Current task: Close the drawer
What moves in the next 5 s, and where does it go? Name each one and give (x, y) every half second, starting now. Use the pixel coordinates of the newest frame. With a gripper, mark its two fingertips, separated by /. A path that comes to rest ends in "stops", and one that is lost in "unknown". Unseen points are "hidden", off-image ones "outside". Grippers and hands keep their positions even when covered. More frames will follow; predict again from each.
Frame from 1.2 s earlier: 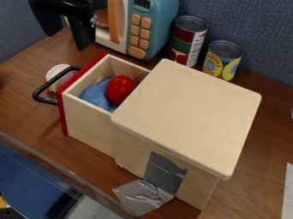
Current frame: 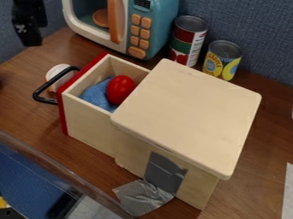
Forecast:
wooden drawer with red front and black handle: (113, 108) (113, 108) (113, 109) (117, 110) (127, 115) (143, 123) (158, 129) (162, 131) (165, 133) (172, 136) (172, 136)
red toy tomato: (121, 91) (121, 91) (122, 91) (125, 92) (134, 95) hidden hidden hidden hidden hidden hidden
blue cloth: (106, 98) (106, 98) (107, 99) (110, 100) (120, 104) hidden hidden hidden hidden hidden hidden
black robot gripper: (34, 45)/(42, 27) (32, 76)/(48, 58) (31, 95)/(52, 77) (33, 98)/(54, 79) (40, 109)/(61, 90) (52, 117)/(72, 96) (65, 120)/(85, 98) (75, 123)/(93, 101) (84, 126)/(101, 105) (88, 125)/(106, 106) (85, 125)/(105, 107)

